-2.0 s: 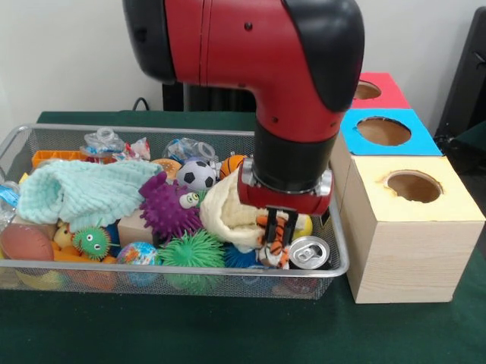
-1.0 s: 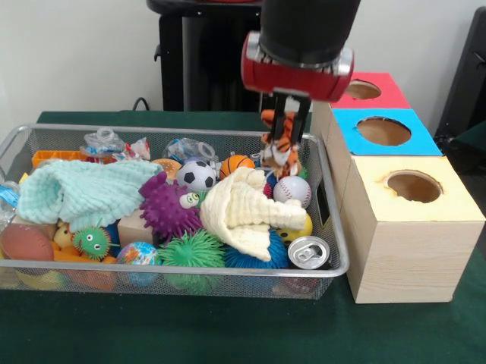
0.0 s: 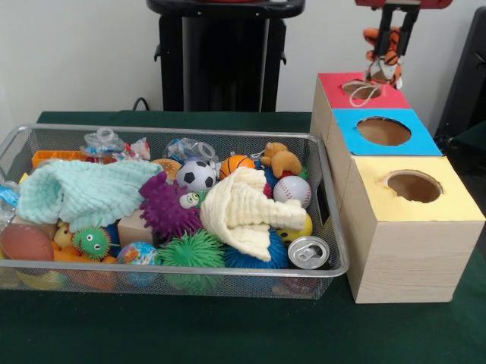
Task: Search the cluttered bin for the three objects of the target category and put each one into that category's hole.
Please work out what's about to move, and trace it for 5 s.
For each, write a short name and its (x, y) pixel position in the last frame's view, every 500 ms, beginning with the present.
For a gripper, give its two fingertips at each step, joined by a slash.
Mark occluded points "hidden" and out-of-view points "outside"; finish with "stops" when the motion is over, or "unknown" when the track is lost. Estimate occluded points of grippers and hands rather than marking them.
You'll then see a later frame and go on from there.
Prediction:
small tiger plush toy: (384, 58) (389, 55) (371, 76) (364, 77) (363, 78) (348, 86) (295, 127) (244, 166) (245, 172) (252, 174) (262, 182)
gripper: (376, 62)/(376, 62) (391, 51)/(391, 51) (371, 76)/(371, 76) (363, 76)/(363, 76) (363, 76)/(363, 76) (356, 79)/(356, 79) (298, 122)/(298, 122) (242, 167)/(241, 167) (242, 174)/(242, 174) (252, 175)/(251, 175) (266, 179)/(239, 175)

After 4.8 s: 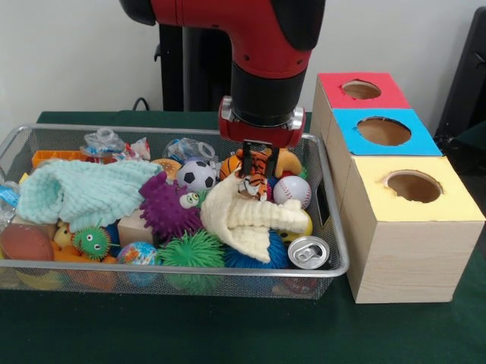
small tiger plush toy: (254, 175) (270, 190) stops
gripper: (257, 177)/(248, 176) (266, 180)/(237, 176) (266, 183)/(236, 179) (252, 188)/(221, 184) (238, 186)/(207, 181) (247, 179)/(216, 175) (250, 182)/(218, 178) (227, 184)/(195, 179) (201, 187)/(171, 182) (200, 193)/(170, 188) (213, 202)/(183, 198)

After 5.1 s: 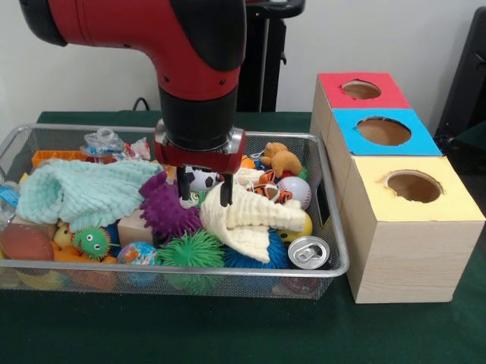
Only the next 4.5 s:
gripper: (214, 203)/(183, 199) (230, 220)/(198, 217) (236, 217)/(205, 214) (250, 186)/(221, 184) (247, 169)/(219, 168) (232, 159)/(206, 158) (228, 142)/(204, 141) (214, 133)/(192, 133) (208, 136)/(187, 138) (208, 136)/(186, 137)

